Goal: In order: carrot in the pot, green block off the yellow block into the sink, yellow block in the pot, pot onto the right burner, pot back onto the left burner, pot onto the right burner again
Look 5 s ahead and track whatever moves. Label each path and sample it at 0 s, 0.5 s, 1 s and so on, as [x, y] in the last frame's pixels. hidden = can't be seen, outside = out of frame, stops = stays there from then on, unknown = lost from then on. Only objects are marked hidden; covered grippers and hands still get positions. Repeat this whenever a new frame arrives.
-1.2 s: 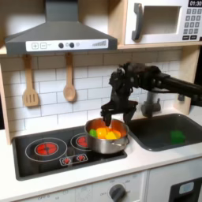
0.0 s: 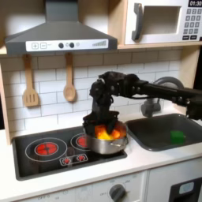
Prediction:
silver pot: [106, 137] [102, 138] [92, 139] [82, 138] stops
toy carrot: [104, 134] [100, 135] [91, 135] [80, 135] [78, 135] stops
yellow block: [105, 137] [101, 139] [90, 139] [81, 139] [80, 139] [80, 139] [80, 139] [80, 139] [81, 139] stops
gripper: [98, 132] [94, 132] [81, 131] [70, 131] [62, 131] [61, 132] [62, 134] [69, 127] [72, 121] [79, 127] [83, 133]

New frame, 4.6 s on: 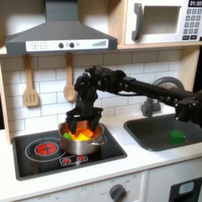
silver pot: [81, 137] [81, 137] [81, 137] [83, 137] [90, 138] [98, 138] [102, 138] [106, 138] [108, 138] stops
toy carrot: [78, 134] [78, 134] [78, 134] [80, 134] [86, 135] [95, 135] [99, 135] [102, 135] [105, 134] stops
yellow block: [82, 138] [83, 138] [83, 139] [86, 139] [93, 140] [102, 140] [106, 140] [109, 139] [111, 139] stops
gripper: [81, 128] [83, 133] [83, 136] [85, 137] [95, 138] [105, 138] [113, 138] [113, 130] [114, 120] [130, 125] [140, 132]

